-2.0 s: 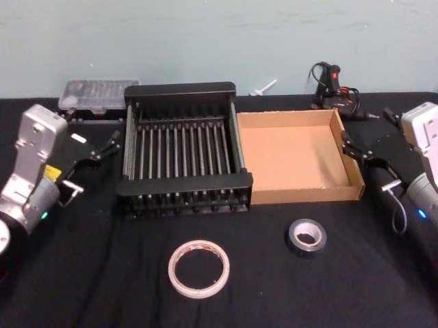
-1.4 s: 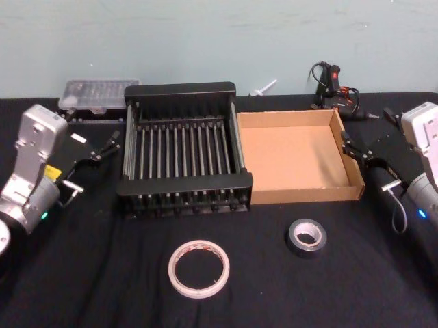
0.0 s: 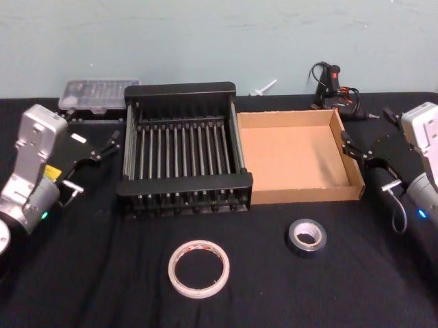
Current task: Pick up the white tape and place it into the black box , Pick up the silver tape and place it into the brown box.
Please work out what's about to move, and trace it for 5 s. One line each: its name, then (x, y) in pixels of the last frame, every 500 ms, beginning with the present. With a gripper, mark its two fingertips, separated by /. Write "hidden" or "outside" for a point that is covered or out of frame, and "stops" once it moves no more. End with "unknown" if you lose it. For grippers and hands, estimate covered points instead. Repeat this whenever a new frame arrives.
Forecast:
robot's right gripper: (348, 132)/(387, 112) (343, 135)/(383, 115) (337, 144)/(376, 125) (324, 165)/(363, 145) (317, 206)/(354, 185) (318, 231)/(354, 211) (313, 234)/(348, 215) (310, 232)/(345, 214) (310, 232)/(344, 214) (317, 228)/(337, 217) (326, 224)/(331, 222)

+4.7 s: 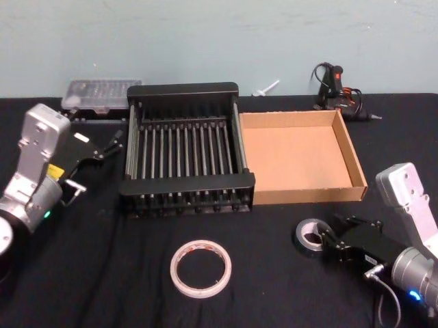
silver tape roll: (313, 238) (315, 237) (313, 233) (314, 205) (315, 172) (307, 148) (293, 144) (292, 146) (297, 147) stops
robot's right gripper: (321, 226)/(334, 219) (327, 224)/(331, 222) (325, 220)/(329, 218) (328, 194)/(332, 191) (331, 157)/(336, 155) (324, 133)/(329, 131) (304, 134)/(309, 132) (303, 134)/(308, 132) (295, 137)/(314, 128) (287, 141)/(322, 125) (292, 143)/(327, 127)

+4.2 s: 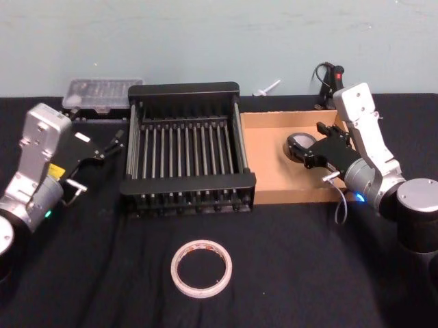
robot's right gripper: (291, 139)/(317, 127) (287, 141)/(322, 125) (297, 151)/(333, 134) (306, 184)/(341, 161) (275, 213)/(306, 184) (237, 236)/(263, 202) (212, 246)/(236, 210) (200, 253)/(223, 218) (197, 257)/(220, 222) stops

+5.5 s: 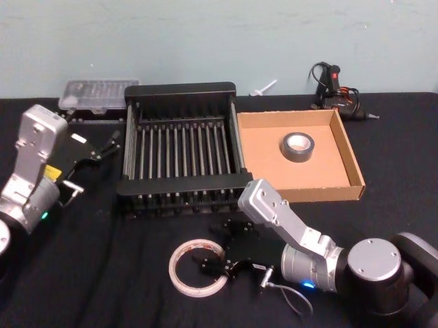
white tape roll: (199, 268) (199, 269) (199, 268) (205, 257) (211, 230) (208, 190) (205, 151) (199, 130) (196, 131) (198, 147) (198, 156)
robot's right gripper: (198, 254)/(215, 228) (205, 246)/(211, 236) (207, 243)/(210, 239) (212, 231)/(215, 227) (218, 205)/(221, 201) (218, 163)/(221, 159) (219, 124)/(223, 121) (211, 109)/(215, 107) (211, 118)/(215, 116) (209, 118)/(215, 114) (200, 121)/(221, 109)

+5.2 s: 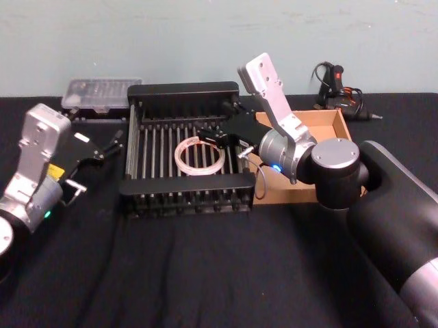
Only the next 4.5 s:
robot's right gripper: (198, 123)/(224, 107) (195, 125)/(227, 106) (211, 113)/(244, 95) (272, 91)/(310, 78) (304, 109)/(343, 99) (304, 122)/(342, 112) stops

